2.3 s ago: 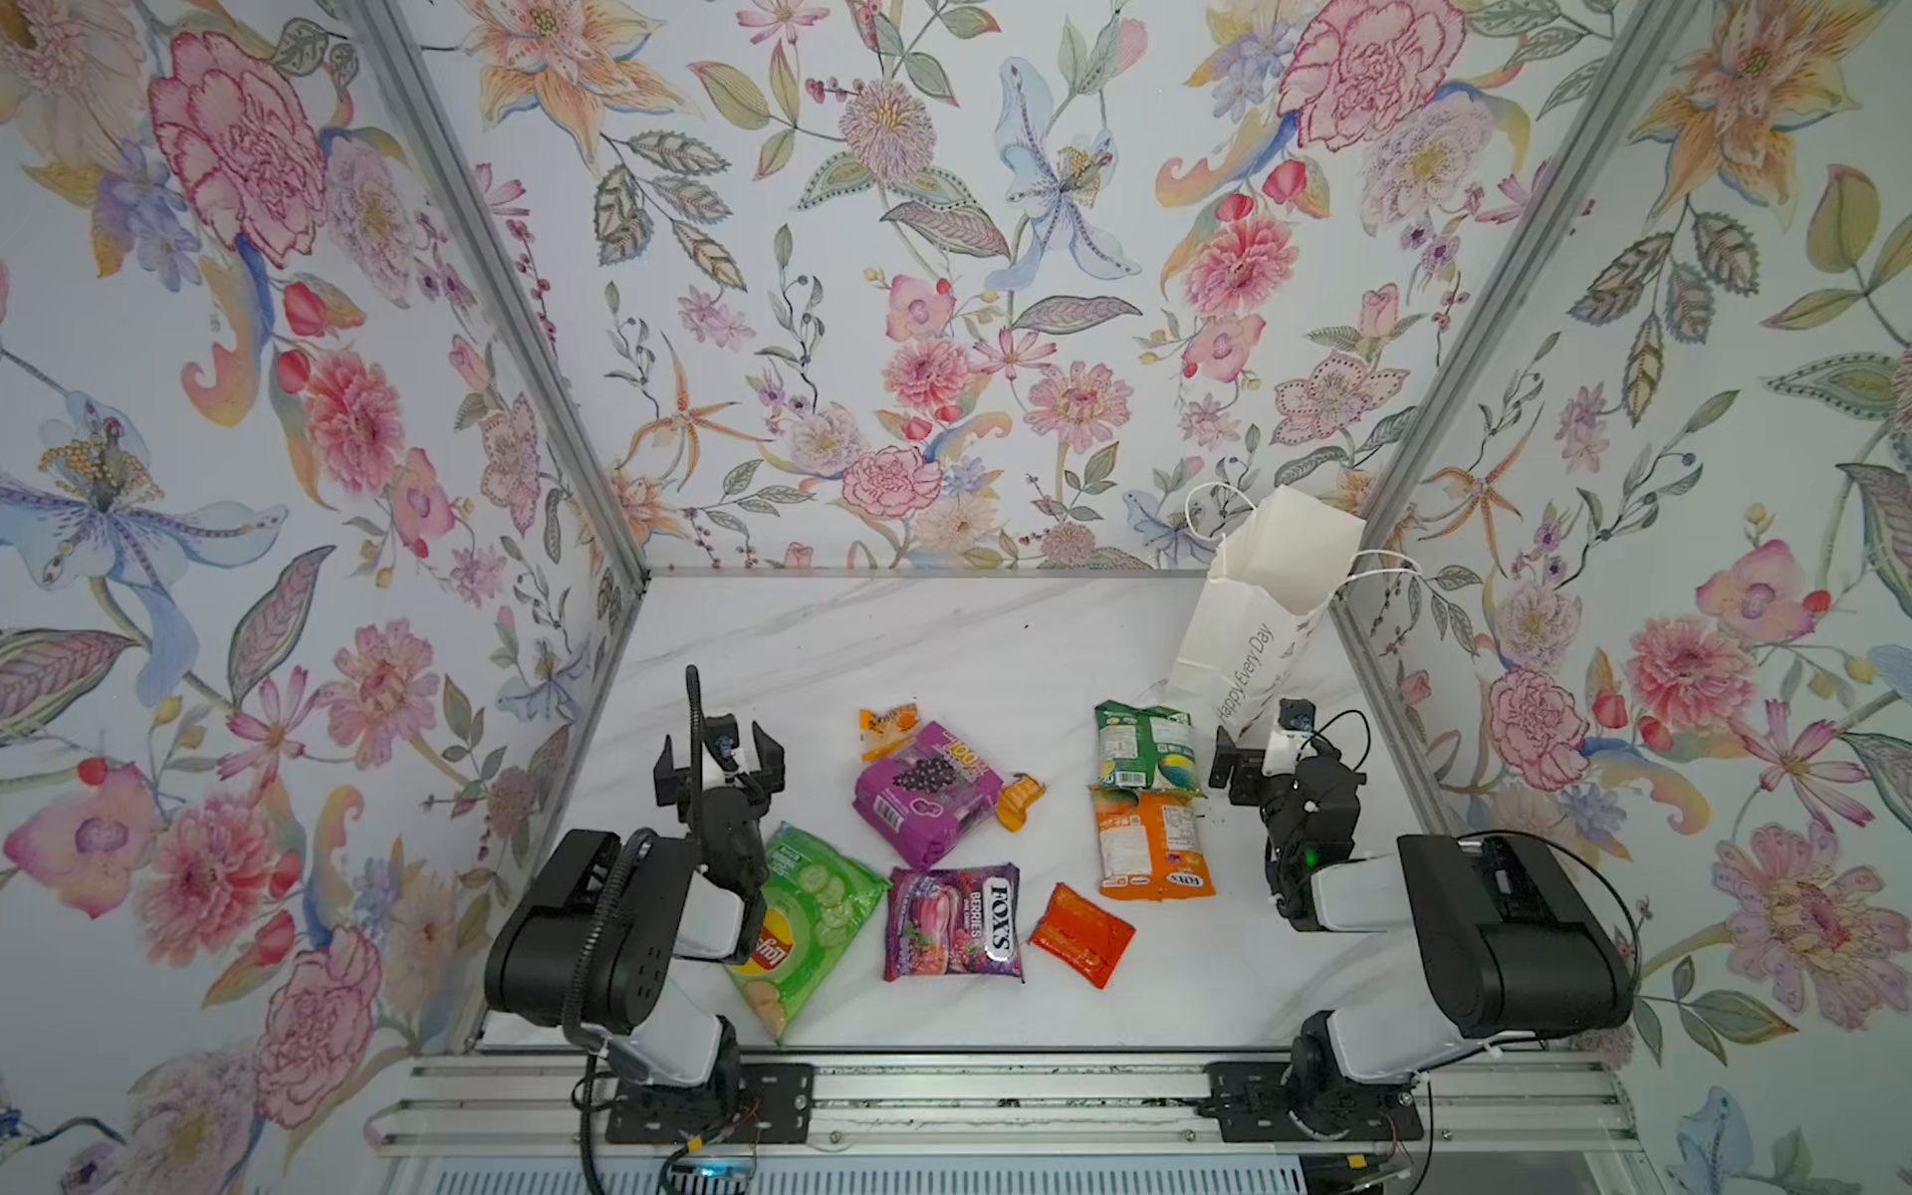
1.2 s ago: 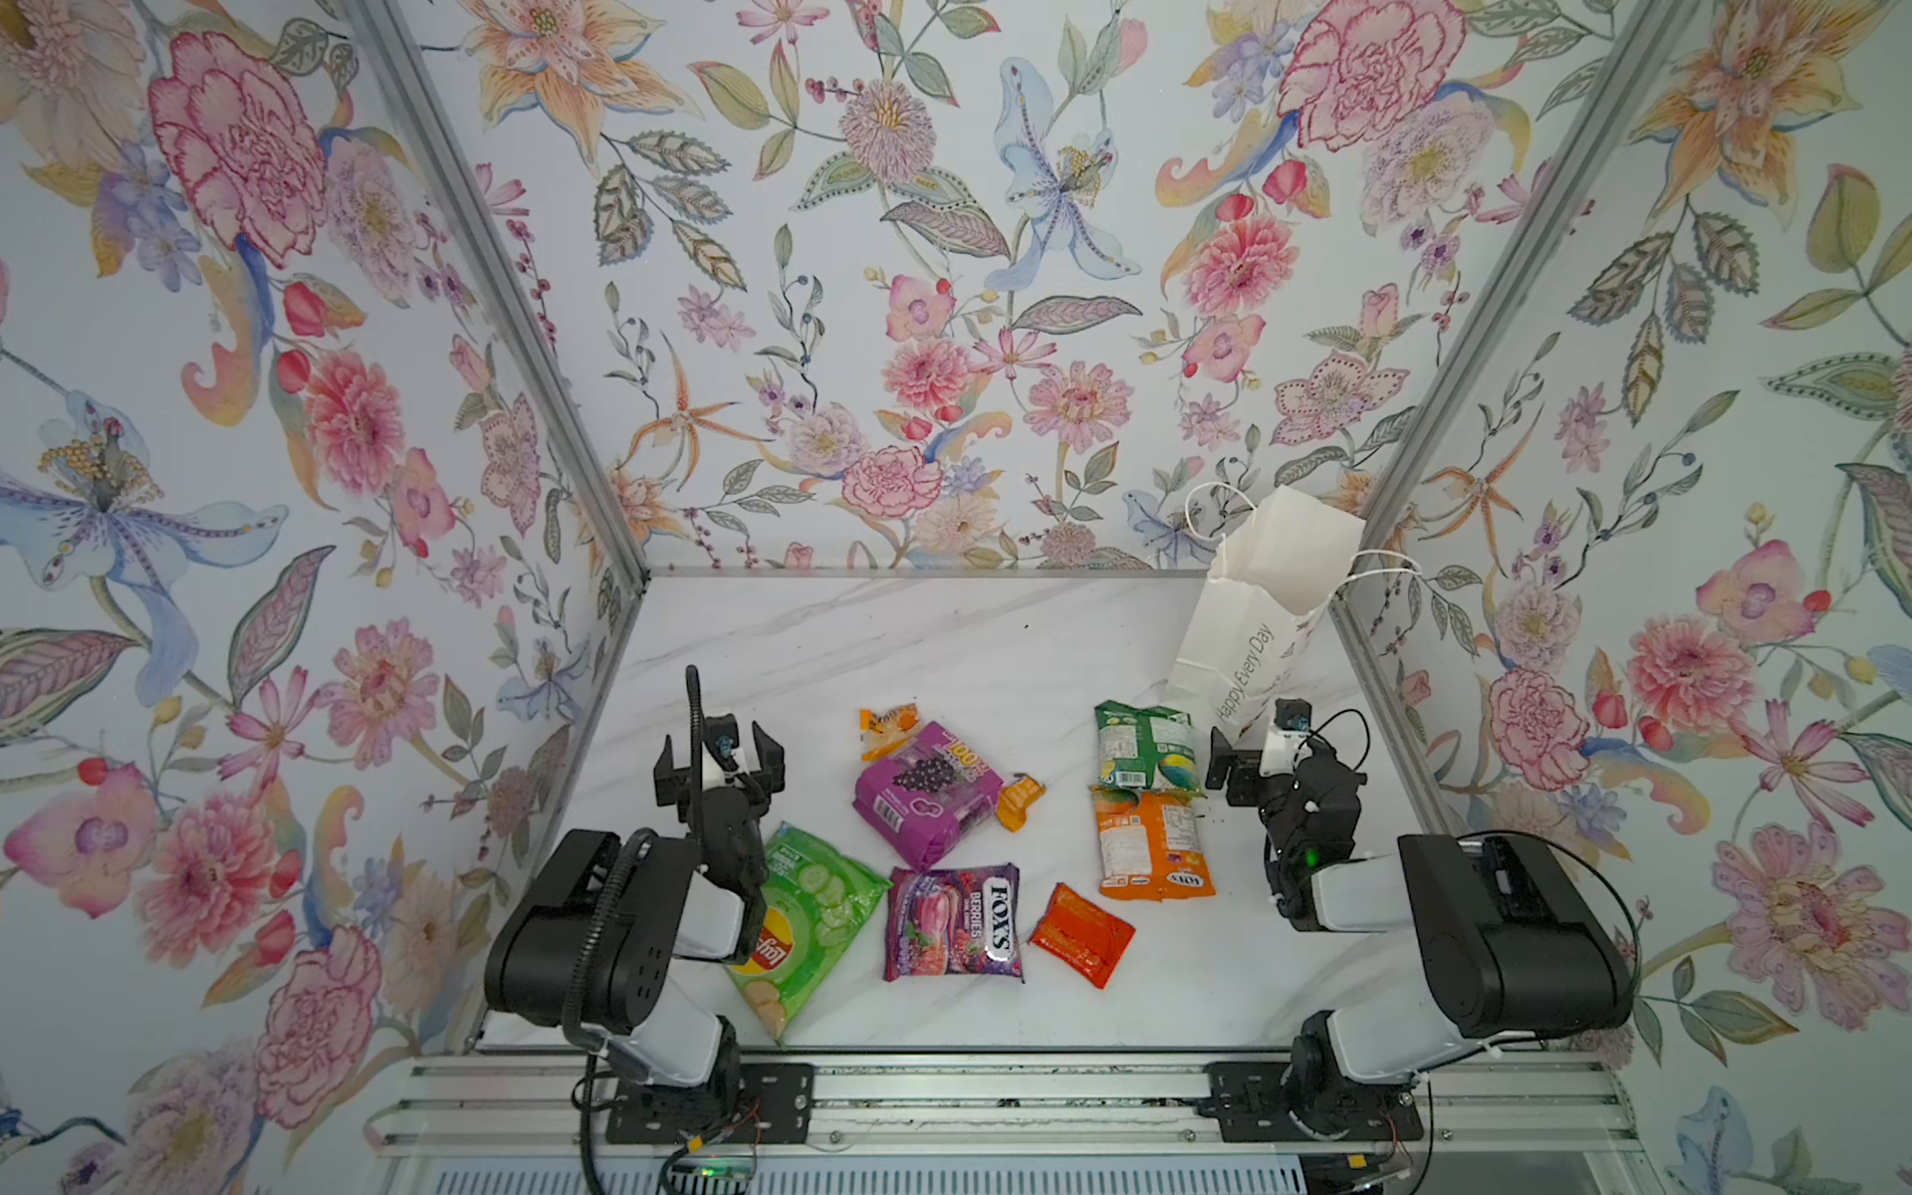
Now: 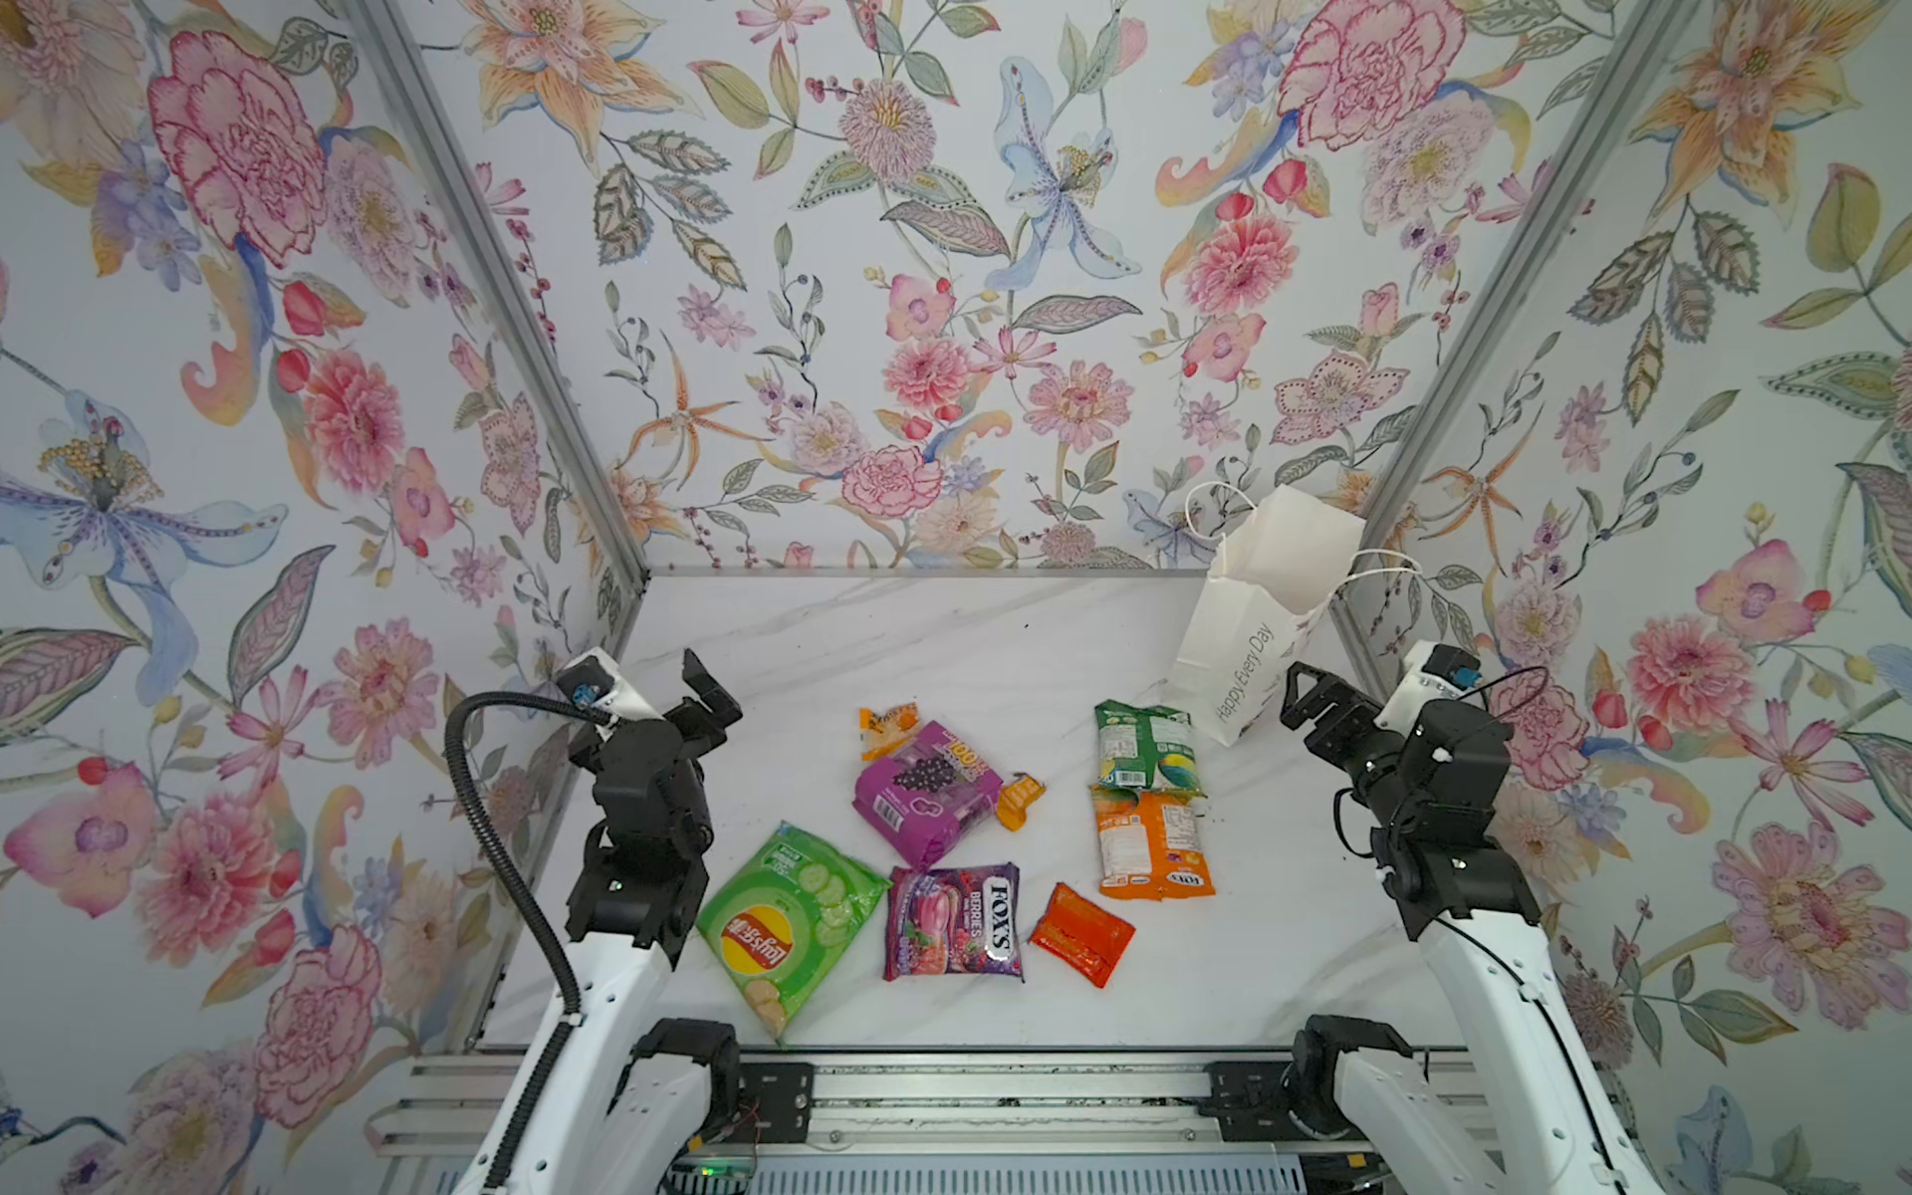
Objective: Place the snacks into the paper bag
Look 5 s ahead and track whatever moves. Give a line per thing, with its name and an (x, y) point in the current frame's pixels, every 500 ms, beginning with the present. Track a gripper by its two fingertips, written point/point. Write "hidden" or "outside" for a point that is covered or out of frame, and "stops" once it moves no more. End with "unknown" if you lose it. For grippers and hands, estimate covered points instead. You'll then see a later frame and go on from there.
white paper bag: (1261, 612) (1261, 612) (1261, 612) (1261, 612) (1261, 612) (1276, 626) (1314, 700) (1275, 739) stops
robot's left gripper: (627, 698)/(695, 648) (793, 723)/(865, 713) (792, 755)/(866, 755) (775, 743)/(851, 741) (774, 747)/(851, 743) (774, 748)/(851, 744) (768, 749)/(845, 742) (771, 750)/(847, 743) (776, 727)/(852, 706) (717, 861)/(785, 807) (719, 960)/(770, 889)
robot's right gripper: (1297, 666)/(1358, 701) (1320, 630)/(1391, 675) (1315, 567)/(1384, 609) (1305, 572)/(1349, 596) (1323, 582)/(1344, 591) (1333, 600)/(1333, 600) (1396, 685)/(1396, 685) (1290, 726)/(1290, 726) (1307, 731)/(1307, 731) stops

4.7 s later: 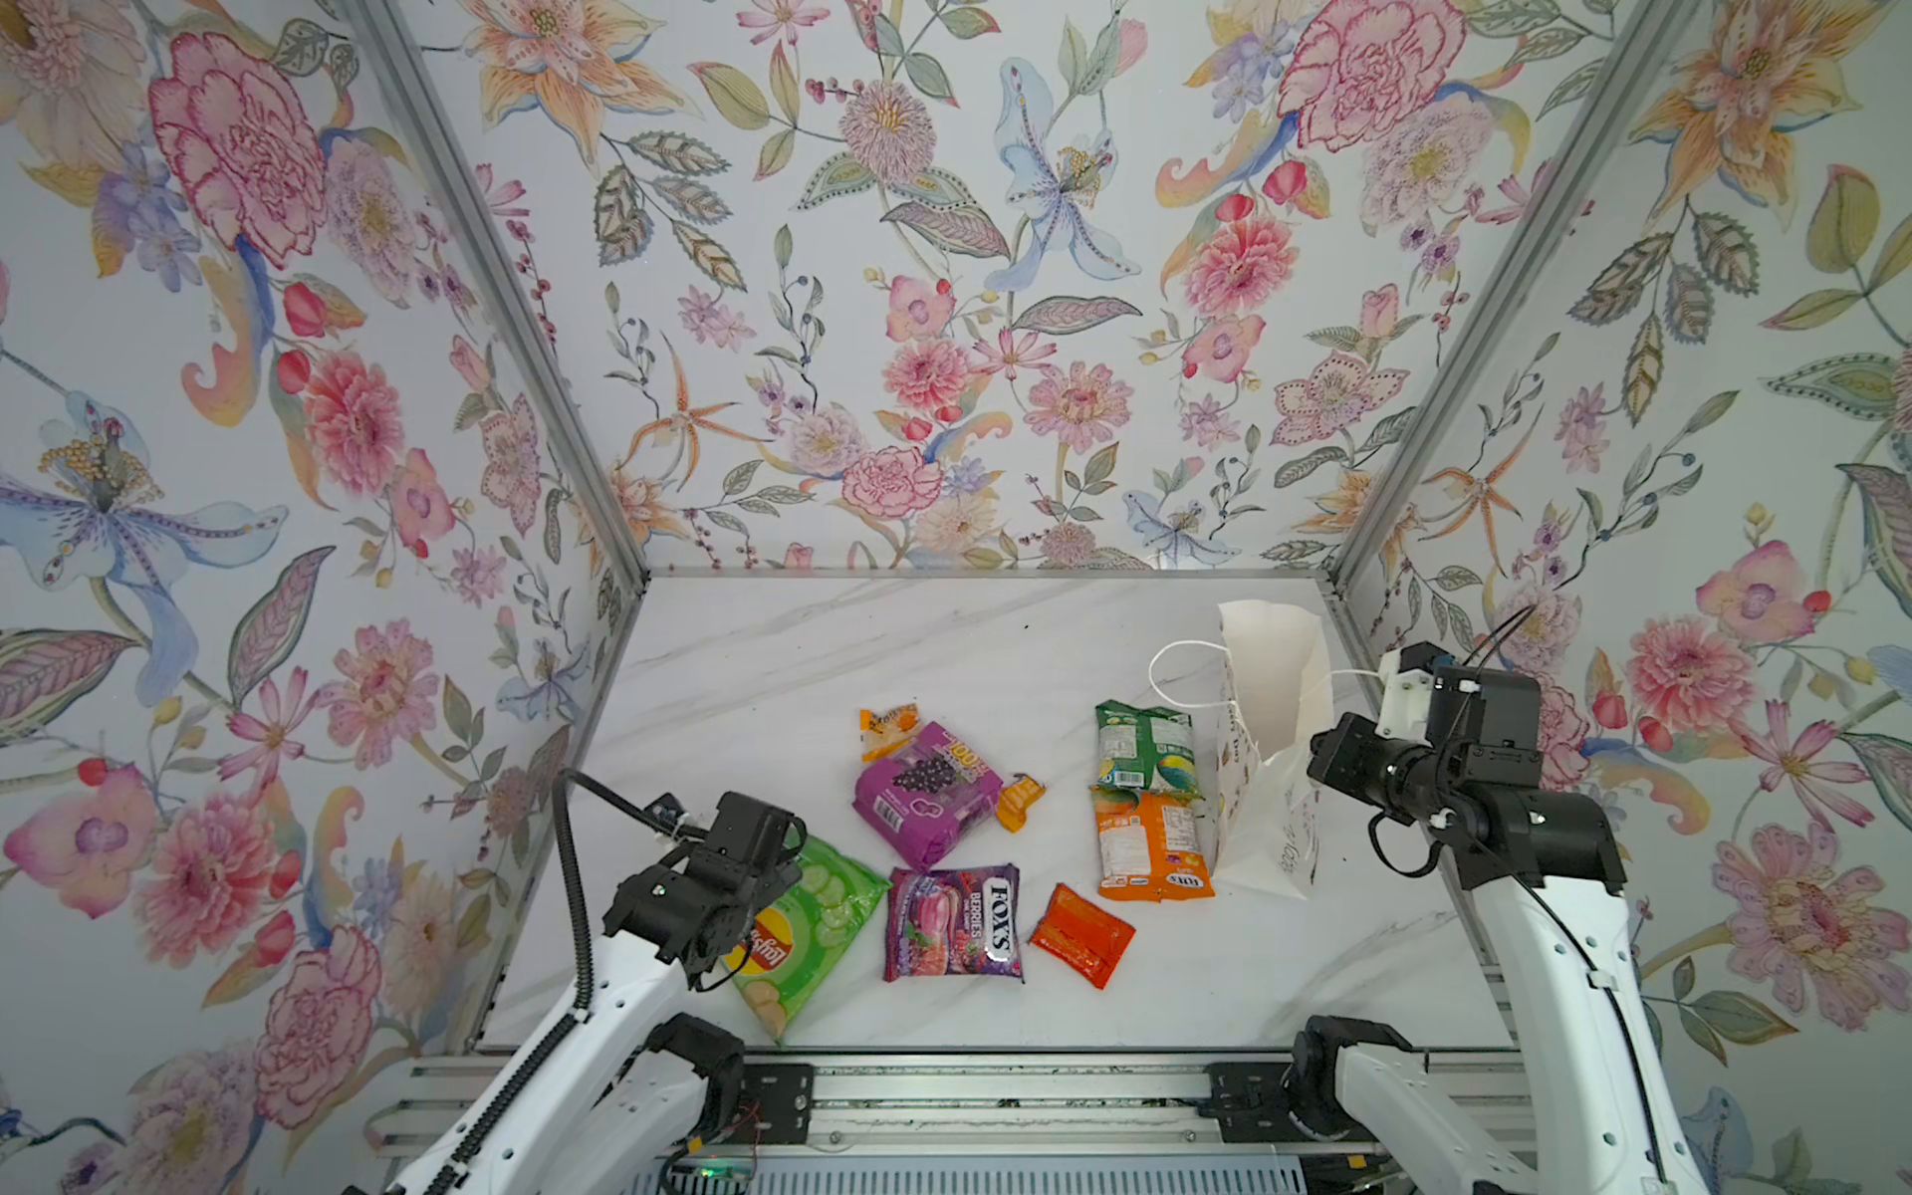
white paper bag: (1273, 747) (1267, 747) (1262, 745) (1255, 737) (1256, 735) (1262, 735) (1266, 734) (1265, 727) (1260, 723) (1245, 723) (1238, 726)
green Lay's chip bag: (789, 923) (792, 920) (809, 873) (807, 851) (804, 844) (792, 805) (807, 752) (931, 645) (1073, 562) (1199, 603) (1228, 618)
robot's left gripper: (710, 914)/(771, 850) (733, 966)/(779, 895) (784, 856)/(834, 805) (729, 868)/(786, 813) (742, 894)/(781, 854) (770, 854)/(771, 854) (789, 718)/(789, 718) (929, 607)/(929, 607) (1105, 505)/(1105, 505) (1228, 551)/(1228, 551) (1258, 583)/(1258, 583)
robot's right gripper: (1313, 736)/(1313, 736) (1305, 735)/(1305, 735) (1303, 729)/(1303, 729) (1303, 726)/(1303, 726) (1304, 726)/(1304, 726) (1309, 726)/(1309, 726) (1319, 725)/(1320, 725) (1323, 714)/(1323, 714) (1314, 716)/(1314, 716) (1292, 714)/(1292, 714) (1277, 715)/(1277, 715)

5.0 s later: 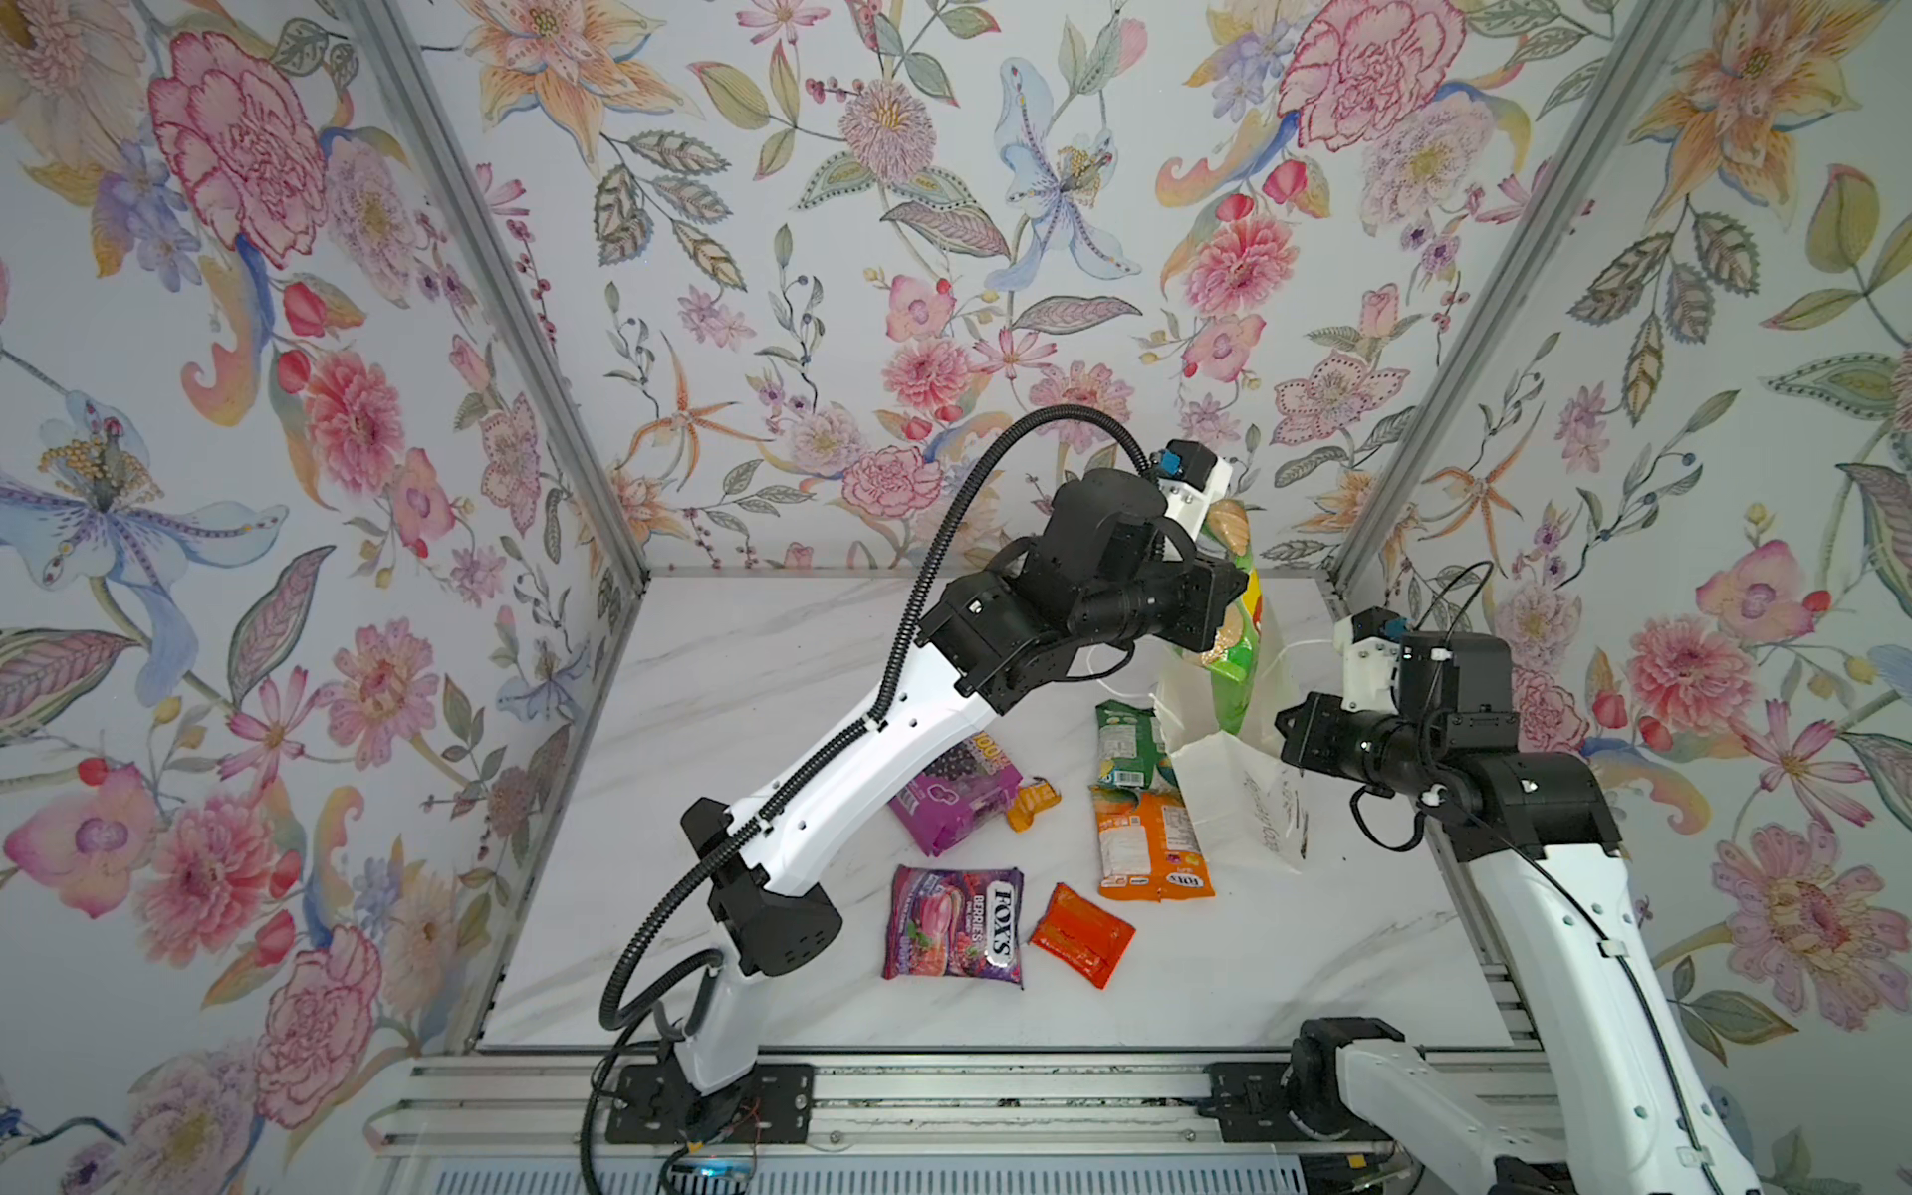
green Lay's chip bag: (1228, 618) (1223, 615) (1202, 654) (1190, 686) (1187, 702) (1188, 714) (1214, 725) (1248, 722) (1271, 720) stops
robot's left gripper: (1256, 582)/(1256, 582) (1255, 600)/(1255, 600) (1238, 644)/(1238, 644) (1234, 650)/(1234, 650) (1211, 659)/(1211, 659) (1210, 676)/(1211, 676) (1181, 660)/(1216, 664) (1042, 603)/(1098, 603) (916, 722)/(987, 710) (969, 781)/(1043, 789) (925, 804)/(995, 823)

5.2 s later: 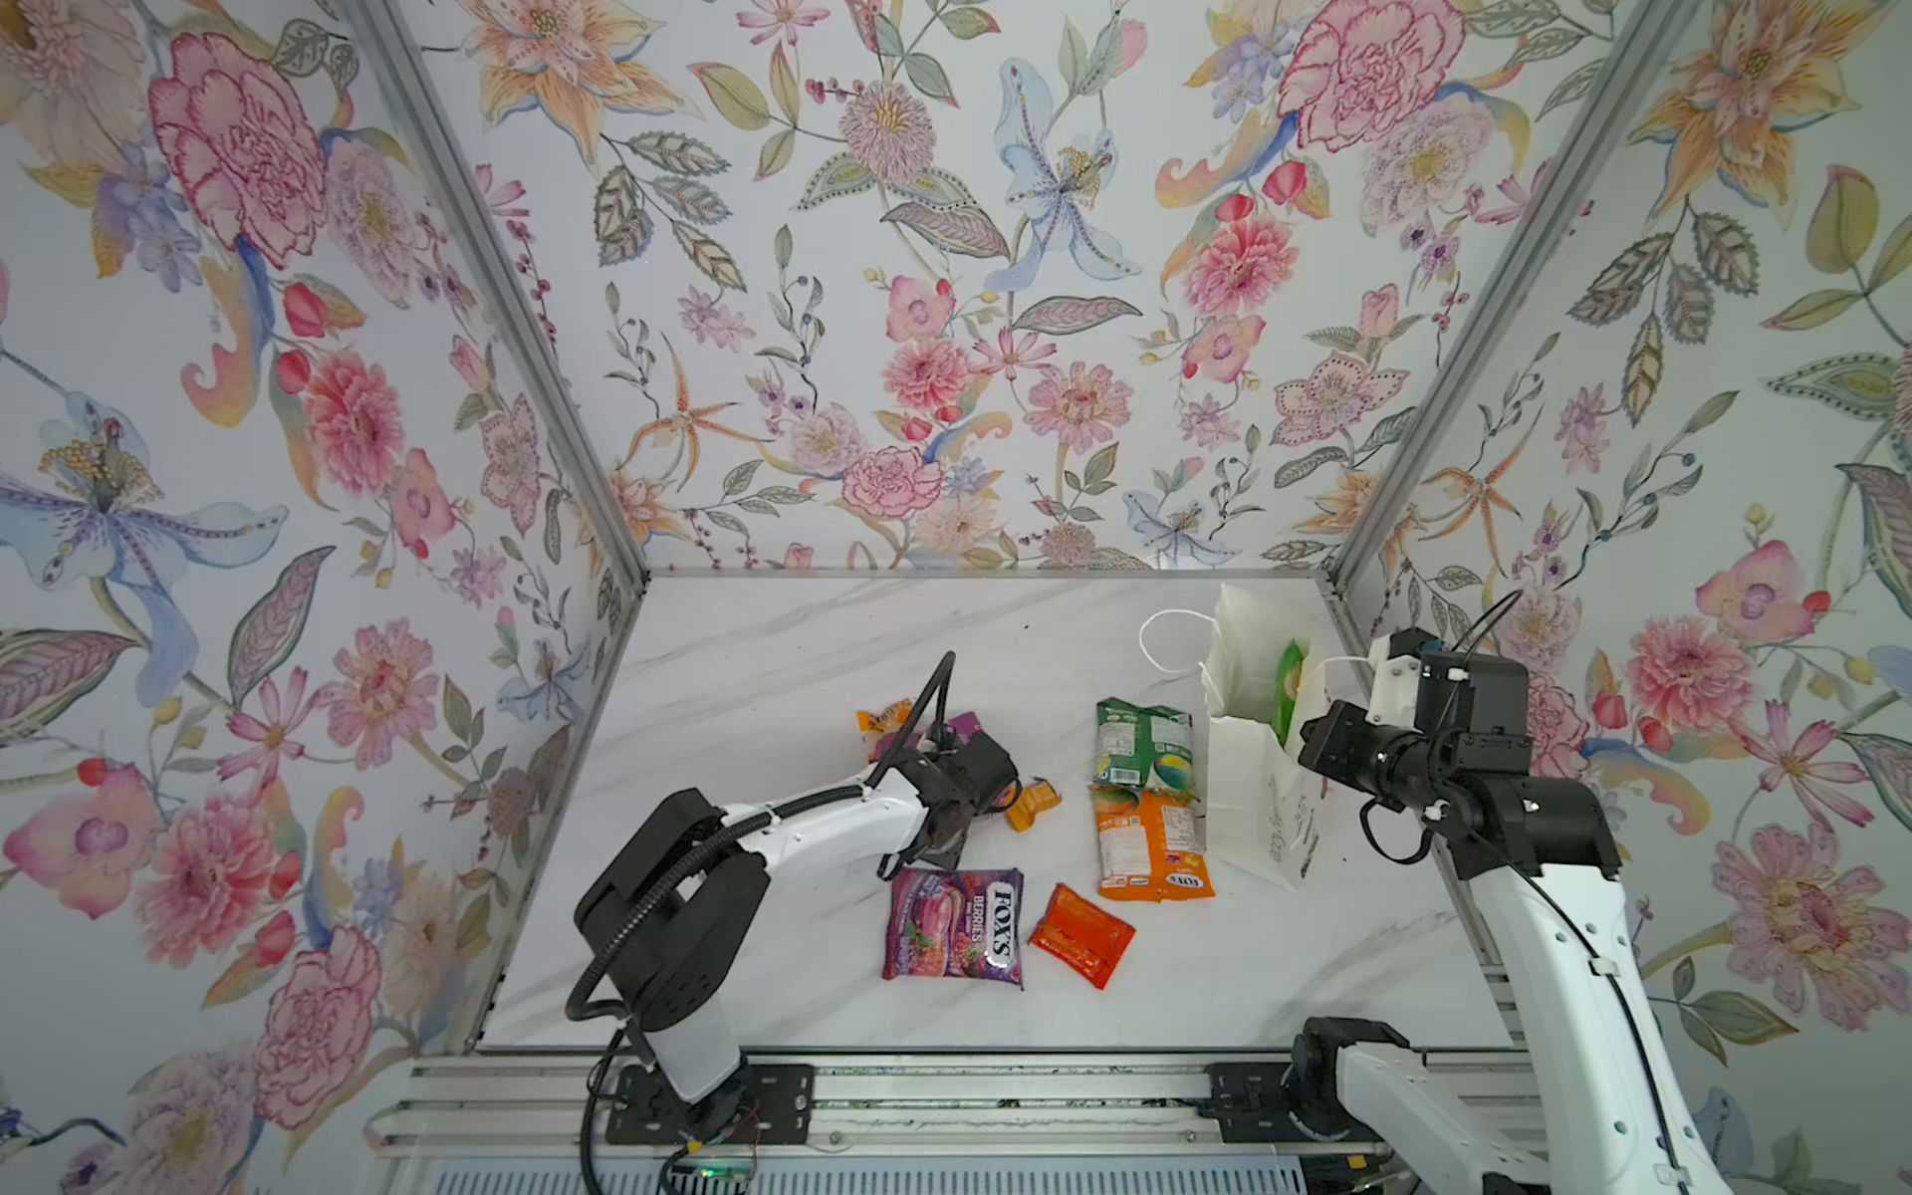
white paper bag: (1267, 729) (1267, 729) (1267, 729) (1267, 729) (1267, 729) (1267, 729) (1267, 729) (1244, 725) (1224, 723) stops
green Lay's chip bag: (1279, 720) (1279, 720) (1279, 720) (1279, 720) (1279, 720) (1279, 720) (1279, 720) (1256, 716) (1230, 714) stops
purple grape snack bag: (944, 780) (946, 771) (946, 771) (944, 774) (944, 775) (944, 777) (938, 775) (939, 761) (966, 712) (1042, 623) (1135, 595)
robot's left gripper: (867, 816)/(939, 828) (824, 765)/(902, 761) (965, 751)/(1029, 764) (973, 762)/(1016, 774) (957, 783)/(981, 790) (949, 790)/(973, 798) (955, 790)/(955, 790) (943, 782)/(943, 782) (973, 719)/(973, 719) (1045, 615)/(1045, 615) (1134, 590)/(1134, 590)
robot's right gripper: (1304, 723)/(1304, 723) (1302, 723)/(1302, 723) (1302, 724)/(1302, 724) (1301, 725)/(1301, 725) (1299, 725)/(1299, 725) (1299, 725)/(1299, 725) (1299, 725)/(1299, 725) (1287, 724)/(1288, 724) (1259, 710)/(1259, 710) stops

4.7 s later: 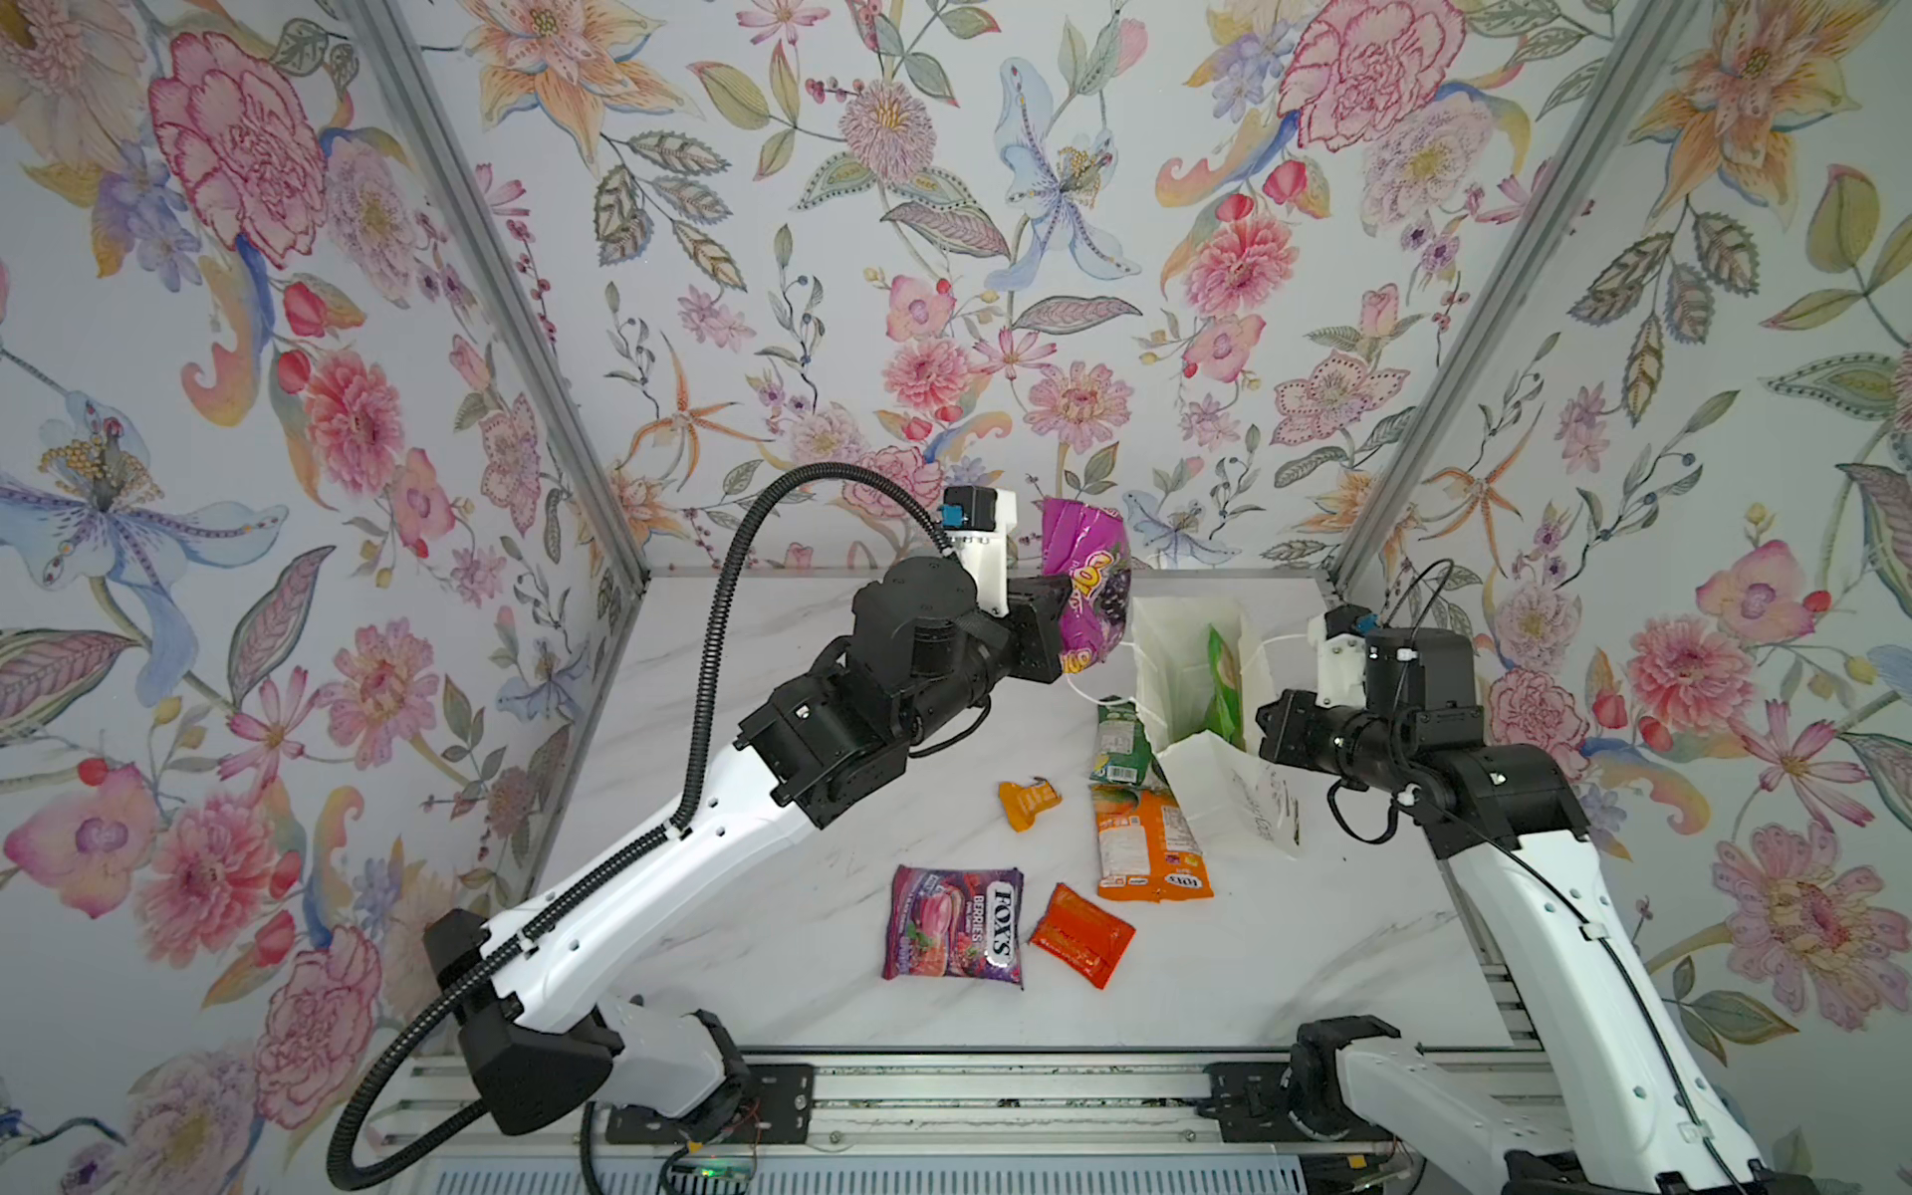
white paper bag: (1219, 723) (1216, 720) (1216, 720) (1216, 717) (1221, 718) (1249, 722) (1265, 729) (1258, 733) (1225, 735) stops
purple grape snack bag: (1081, 583) (1171, 604) (1204, 632) (1184, 675) (1196, 673) (1247, 663) (1271, 668) (1267, 684) (1219, 721) stops
robot's left gripper: (1081, 583)/(1081, 583) (1170, 601)/(1170, 601) (1209, 629)/(1209, 629) (1185, 679)/(1185, 679) (1200, 669)/(1200, 669) (1259, 650)/(1259, 650) (1281, 667)/(1281, 667) (1277, 664)/(1282, 662) (1243, 664)/(1269, 659) (1098, 609)/(1160, 598) (1073, 668)/(1125, 660)
robot's right gripper: (1258, 710)/(1259, 710) (1251, 710)/(1251, 710) (1253, 708)/(1253, 708) (1256, 706)/(1256, 706) (1266, 704)/(1266, 704) (1298, 717)/(1298, 717) (1318, 724)/(1318, 724) (1294, 722)/(1294, 722) (1279, 716)/(1279, 716) stops

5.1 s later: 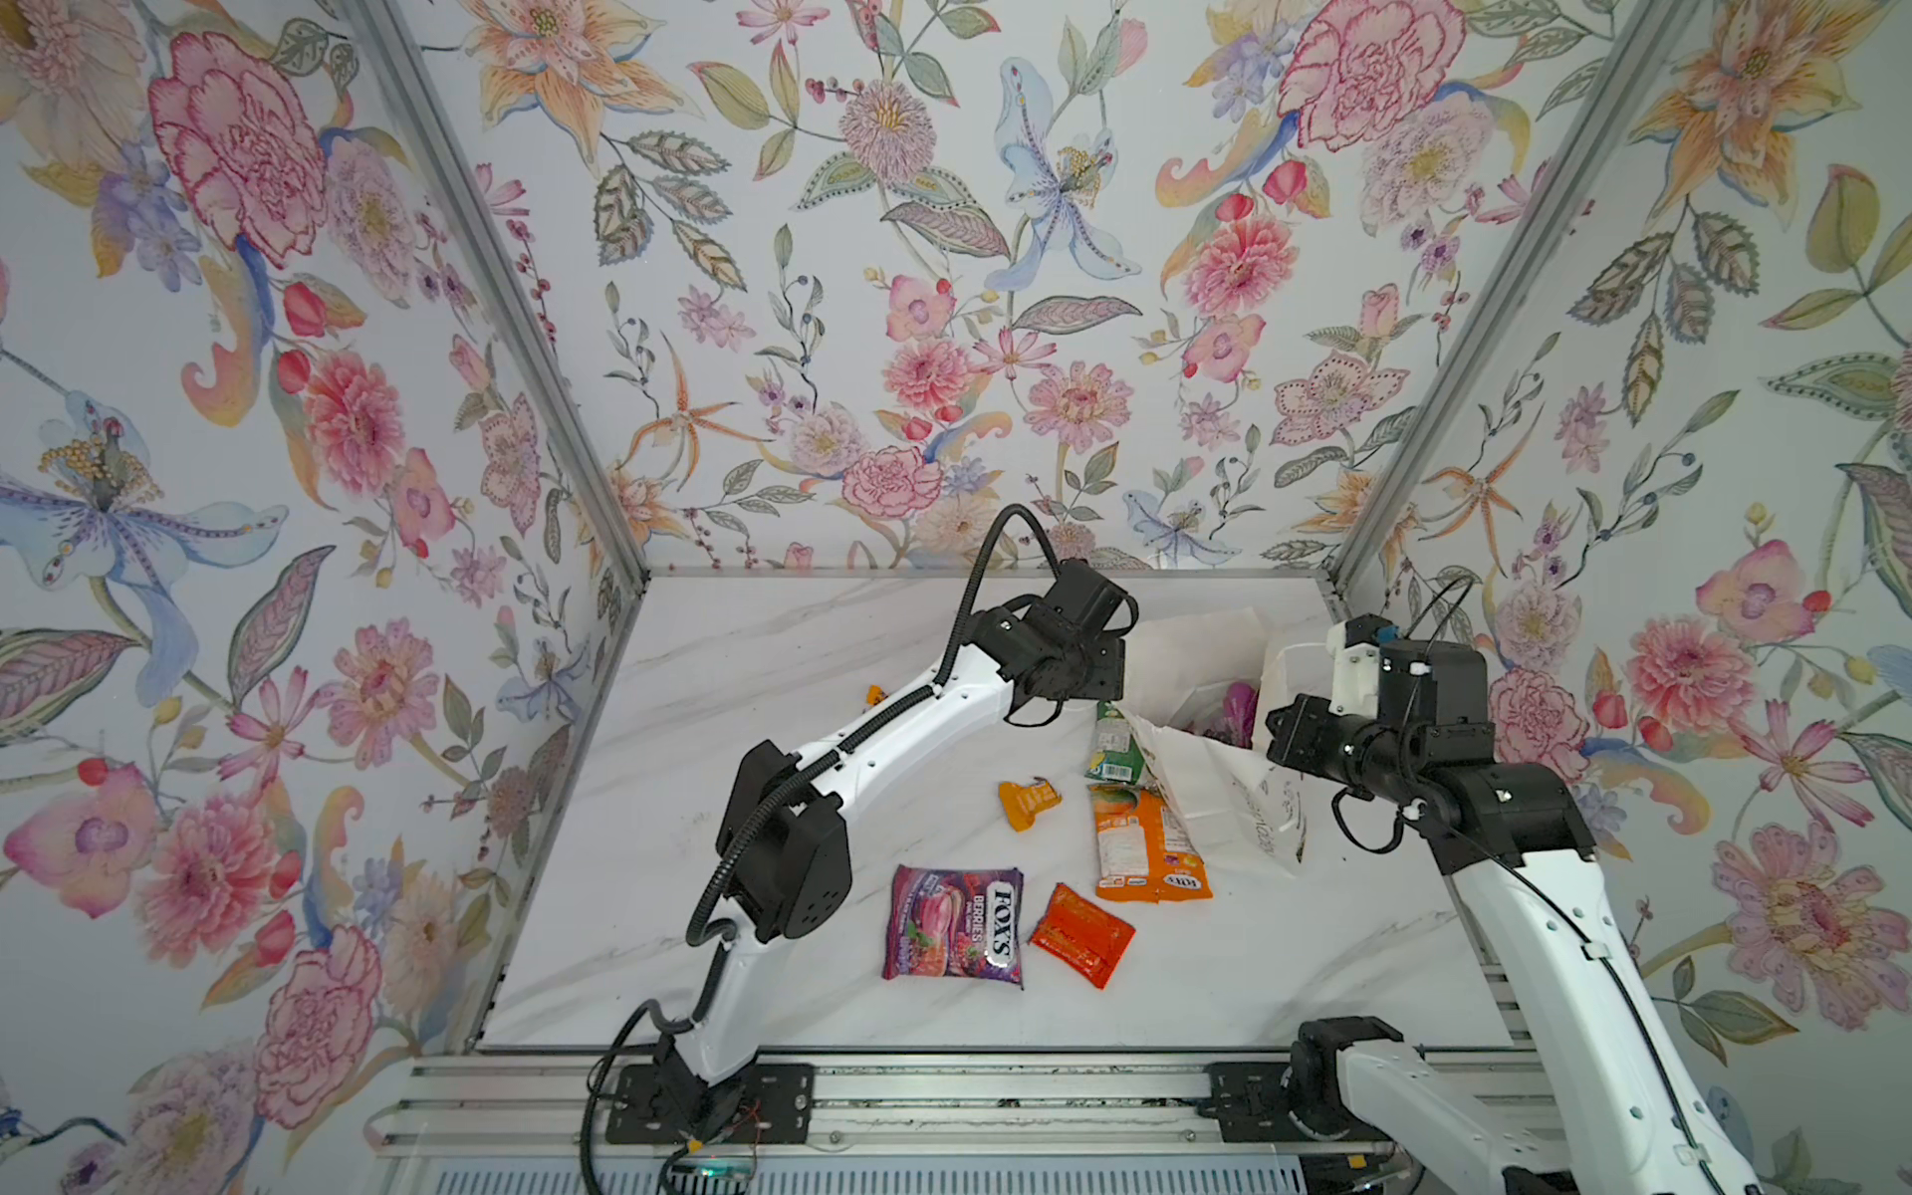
white paper bag: (1222, 738) (1213, 735) (1129, 717) (1155, 720) stops
green Lay's chip bag: hidden hidden (1159, 723) (1187, 729) stops
purple grape snack bag: (1222, 732) (1213, 729) (1123, 726) (1157, 734) (1167, 729) (1154, 735) stops
purple Fox's candy bag: (953, 923) (953, 923) (947, 923) (897, 940) stops
orange and white snack bag: (1150, 842) (1150, 842) (1040, 839) (964, 823) stops
dark green snack bag: (1141, 747) (1138, 747) (1022, 738) hidden hidden hidden hidden hidden (956, 714) stops
small yellow-orange candy packet: (1028, 801) (1028, 801) (950, 813) (883, 827) stops
robot's left gripper: (1078, 673)/(1125, 666) (1134, 687)/(1135, 687) (1061, 676)/(1061, 676) (1127, 678)/(1127, 678) (1133, 685)/(1133, 685) (1115, 673)/(1153, 672) (1040, 602)/(1129, 595) (853, 669)/(940, 653) (840, 783)/(919, 776) (894, 914)/(978, 924) (859, 967)/(938, 987)
robot's right gripper: (1269, 714)/(1269, 714) (1251, 710)/(1251, 710) (1191, 706)/(1191, 707) (1218, 704)/(1218, 704) (1250, 700)/(1250, 700) (1239, 708)/(1240, 708) stops

